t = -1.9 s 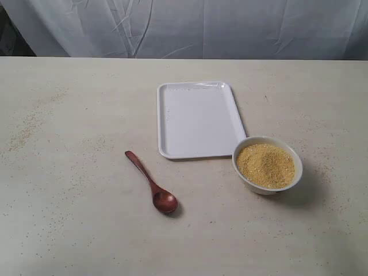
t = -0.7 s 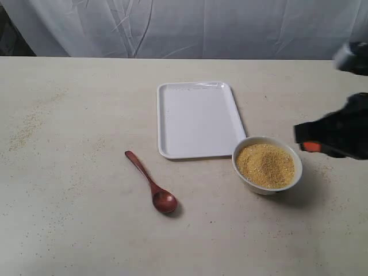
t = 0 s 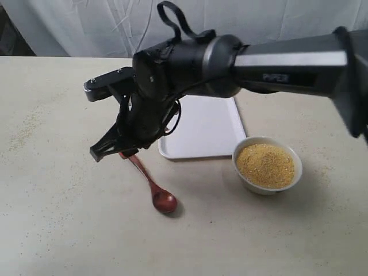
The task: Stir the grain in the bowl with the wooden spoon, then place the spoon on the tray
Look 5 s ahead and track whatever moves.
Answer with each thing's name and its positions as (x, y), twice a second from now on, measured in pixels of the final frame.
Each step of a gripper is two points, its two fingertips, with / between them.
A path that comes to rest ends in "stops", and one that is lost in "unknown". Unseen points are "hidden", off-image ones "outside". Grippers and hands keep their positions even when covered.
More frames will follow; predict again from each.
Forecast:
dark red wooden spoon: (154, 185) (156, 185) (159, 184) (191, 174) (224, 164) (256, 154) (256, 154) (256, 154) (258, 148) (260, 137) (265, 122)
robot's right gripper: (121, 154)/(138, 143) (130, 168)/(146, 156) (137, 165)/(143, 160) (224, 104)/(232, 103) (256, 131)/(265, 133) (259, 118)/(281, 121) (292, 46)/(292, 46) (271, 95)/(281, 111) (249, 120)/(255, 132) (258, 70)/(259, 73) (248, 55)/(251, 53)

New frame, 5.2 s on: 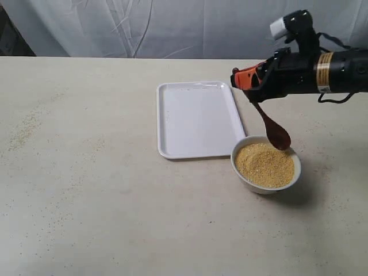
dark red wooden spoon: (266, 117) (262, 125) (258, 133) (257, 133) (259, 131) (253, 125) (250, 132) (248, 140) (253, 136) (252, 141) (250, 145)
robot's right gripper: (233, 78)/(236, 77) (213, 106)/(215, 105) (230, 95)/(233, 94) (228, 74)/(231, 73) (218, 102)/(220, 101) (213, 83)/(216, 82) (219, 105)/(222, 104) (213, 112)/(216, 110) (230, 93)/(233, 91) (214, 99)/(217, 97) (206, 102)/(209, 100)

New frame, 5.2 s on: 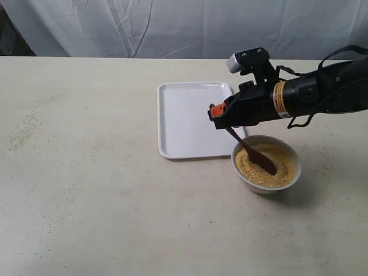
dark red wooden spoon: (250, 147) (244, 115) (238, 83) (207, 97) (197, 118) (196, 124) stops
robot's right gripper: (211, 114)/(214, 112) (216, 83)/(219, 82) (217, 48)/(220, 48) (181, 51)/(183, 52) (176, 78)/(190, 86) (179, 87)/(197, 92) (187, 38)/(187, 38) (331, 26)/(331, 26) (352, 143)/(352, 143) (356, 129)/(356, 129) outside

